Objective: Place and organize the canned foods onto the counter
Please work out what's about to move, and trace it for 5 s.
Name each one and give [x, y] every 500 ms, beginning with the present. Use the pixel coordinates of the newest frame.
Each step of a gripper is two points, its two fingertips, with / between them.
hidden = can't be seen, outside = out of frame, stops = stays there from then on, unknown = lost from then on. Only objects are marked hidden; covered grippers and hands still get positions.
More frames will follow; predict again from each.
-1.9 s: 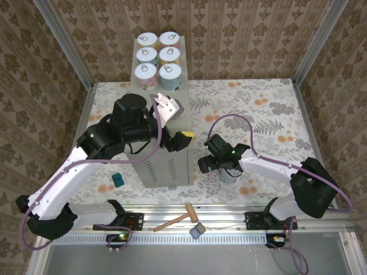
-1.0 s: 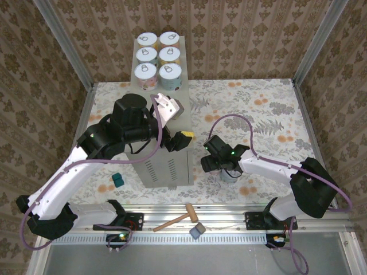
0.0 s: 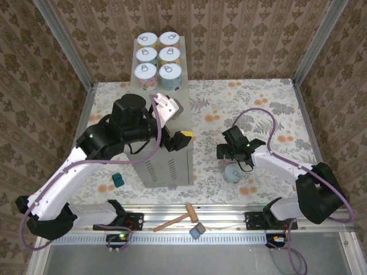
pink can: [228, 156] [229, 154] [230, 152] [231, 147] [231, 147] [231, 147] [232, 141] [233, 126] [226, 114] [213, 111] [200, 112]
robot's left gripper: [176, 111]/[191, 133] [176, 111]/[191, 133] [176, 112]/[192, 134] [177, 112]/[192, 134] [177, 111]/[192, 134] [176, 110]/[191, 134] [176, 111]/[190, 135] [169, 111]/[183, 136] [157, 109]/[174, 135] [150, 109]/[168, 134] [147, 110]/[165, 135]
robot's right gripper: [222, 151]/[243, 151] [223, 154]/[243, 154] [226, 152]/[241, 152] [227, 141]/[243, 142] [225, 140]/[244, 141] [226, 141]/[243, 142] [228, 142]/[242, 142] [225, 125]/[241, 124] [222, 112]/[238, 108] [205, 113]/[220, 104] [192, 116]/[206, 105]

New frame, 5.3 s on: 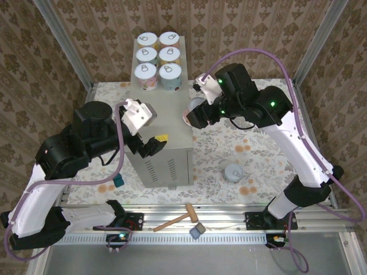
pink can: [196, 112] [183, 111] [168, 112] [164, 111] [164, 112] [164, 112] [164, 112] [164, 112] [161, 108] [155, 103] [149, 98]
robot's left gripper: [147, 110]/[165, 135] [145, 111]/[163, 136] [133, 108]/[155, 131] [130, 108]/[153, 130] [128, 109]/[151, 131] [131, 110]/[154, 132] [143, 105]/[165, 124] [150, 99]/[172, 115] [149, 101]/[167, 112] [140, 97]/[157, 105] [138, 92]/[157, 101]
robot's right gripper: [189, 116]/[203, 105] [177, 116]/[190, 102] [160, 117]/[174, 103] [155, 116]/[169, 101] [153, 117]/[167, 102] [150, 110]/[170, 92] [184, 99]/[209, 82] [208, 116]/[232, 98] [198, 128]/[218, 109] [194, 130]/[214, 111] [193, 128]/[213, 109]

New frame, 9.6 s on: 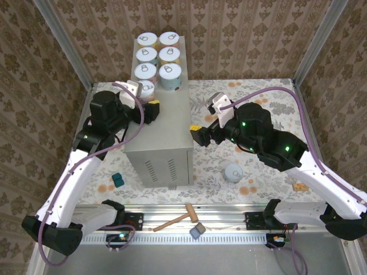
robot's left gripper: [138, 94]/[158, 102] [138, 94]/[158, 102] [134, 99]/[156, 109] [113, 109]/[138, 116] [96, 105]/[123, 107] [106, 99]/[130, 101] [107, 99]/[131, 100] [106, 98]/[130, 100] [100, 93]/[126, 98] [152, 107]/[168, 126] [186, 115]/[200, 140]
robot's right gripper: [192, 125]/[213, 107] [192, 125]/[213, 107] [192, 124]/[212, 106] [188, 115]/[209, 98] [189, 114]/[211, 96] [194, 113]/[216, 96] [194, 114]/[216, 97] [194, 115]/[217, 98] [215, 108]/[242, 100] [231, 140]/[256, 140] [229, 164]/[251, 166]

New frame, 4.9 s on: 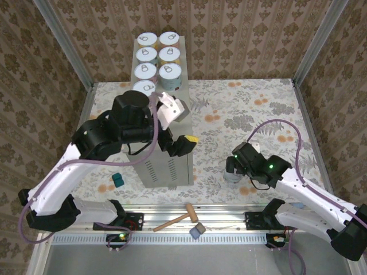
light blue can: [233, 173] hidden hidden hidden hidden [226, 130] [214, 115] [197, 110] [187, 107] [181, 105] [178, 105]
robot's left gripper: [183, 115]/[196, 139] [189, 116]/[203, 141] [192, 115]/[205, 141] [191, 113]/[205, 139] [182, 109]/[198, 135] [159, 104]/[180, 127] [135, 108]/[159, 129] [124, 111]/[149, 130] [123, 112]/[147, 132] stops
robot's right gripper: [231, 163]/[254, 165] [224, 170]/[246, 171] [223, 172]/[244, 174] [225, 171]/[241, 172] [219, 156]/[236, 155] [220, 129]/[238, 124] [206, 115]/[223, 106] [188, 114]/[203, 103] [179, 110]/[194, 99] [170, 108]/[185, 97] [168, 108]/[183, 96]

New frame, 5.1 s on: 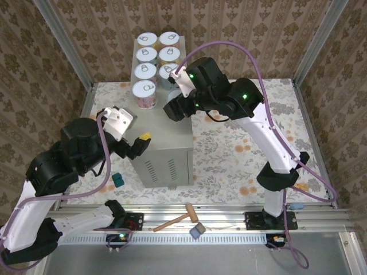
light blue can: [177, 105] [175, 105] [175, 105] [175, 105] [175, 105] [173, 105] [172, 101] [172, 97] stops
robot's left gripper: [124, 114]/[148, 133] [123, 114]/[147, 134] [125, 114]/[149, 133] [128, 114]/[151, 134] [130, 115]/[153, 135] [130, 115]/[152, 135] [129, 115]/[152, 135] [129, 114]/[152, 134] [128, 113]/[151, 133] [121, 102]/[147, 117] [75, 83]/[106, 81]
robot's right gripper: [168, 108]/[183, 95] [166, 108]/[181, 95] [163, 110]/[183, 94] [176, 123]/[195, 106] [170, 119]/[187, 104] [168, 116]/[183, 103] [167, 110]/[181, 99] [168, 106]/[182, 95] [166, 105]/[181, 94] [184, 106]/[206, 91] [239, 100]/[266, 98]

